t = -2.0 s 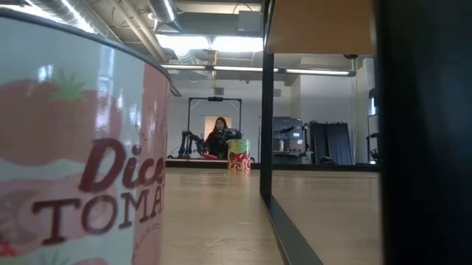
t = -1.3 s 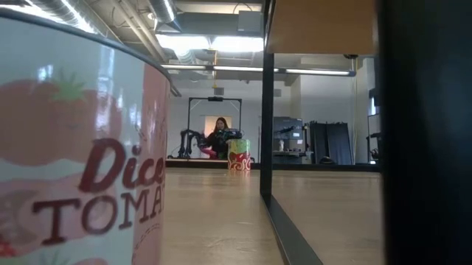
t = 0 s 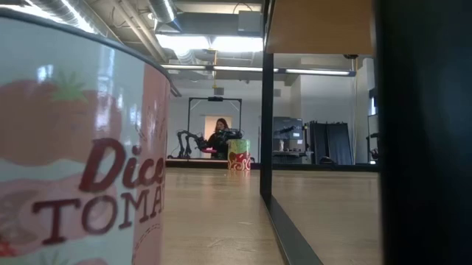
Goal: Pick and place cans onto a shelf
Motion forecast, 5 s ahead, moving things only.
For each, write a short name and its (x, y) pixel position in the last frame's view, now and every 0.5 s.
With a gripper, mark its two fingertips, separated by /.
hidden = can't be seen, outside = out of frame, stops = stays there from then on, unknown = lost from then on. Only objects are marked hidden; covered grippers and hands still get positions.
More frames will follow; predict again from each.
robot's left gripper: outside outside outside outside outside outside outside outside (167, 6)/(168, 4) (168, 29)/(168, 27) (218, 34)/(219, 33)

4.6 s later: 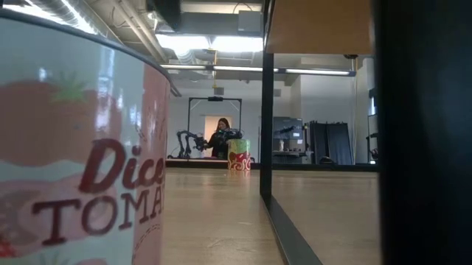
green and red can: (239, 155) (239, 155) (239, 155) (239, 155) (239, 155) (239, 155) (239, 155) (239, 155) (239, 154) (240, 153) (233, 147)
robot's left gripper: (180, 31)/(181, 28) (222, 34)/(223, 33) (225, 73)/(225, 73) (222, 102)/(220, 102) (233, 118)/(231, 119) (228, 120)/(226, 121) (229, 131)/(226, 132) (231, 134)/(228, 135) (231, 138)/(229, 140) (231, 142)/(230, 142) (225, 136)/(225, 136)

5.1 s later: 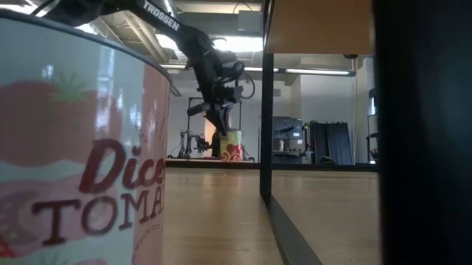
green and red can: (231, 146) (236, 117) (255, 77) (301, 47) hidden hidden hidden hidden hidden hidden hidden
robot's left gripper: (225, 132)/(225, 132) (234, 102)/(233, 102) (251, 59)/(251, 59) (288, 11)/(287, 11) outside outside outside outside outside outside outside
robot's right gripper: (352, 3)/(352, 3) (352, 3)/(352, 3) outside outside outside outside outside outside outside outside outside

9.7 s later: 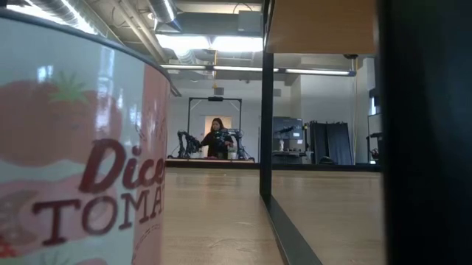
robot's left gripper: outside outside outside outside outside outside outside outside outside outside (169, 2)/(169, 0)

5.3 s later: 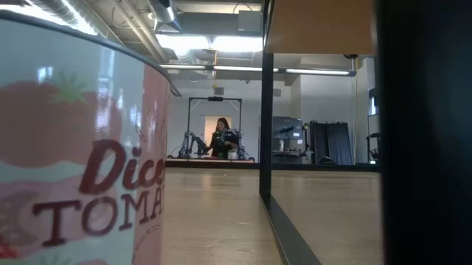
robot's left gripper: (168, 5)/(168, 4) (168, 12)/(168, 11) (169, 14)/(169, 12) (171, 15)/(172, 14) (171, 16)/(172, 14) (171, 16)/(172, 14) (171, 16)/(172, 14) (171, 15)/(171, 14) (173, 12)/(173, 11) stops
robot's right gripper: outside outside/(470, 46) outside outside outside outside outside (434, 100)/(434, 101) (404, 24)/(404, 24) outside outside

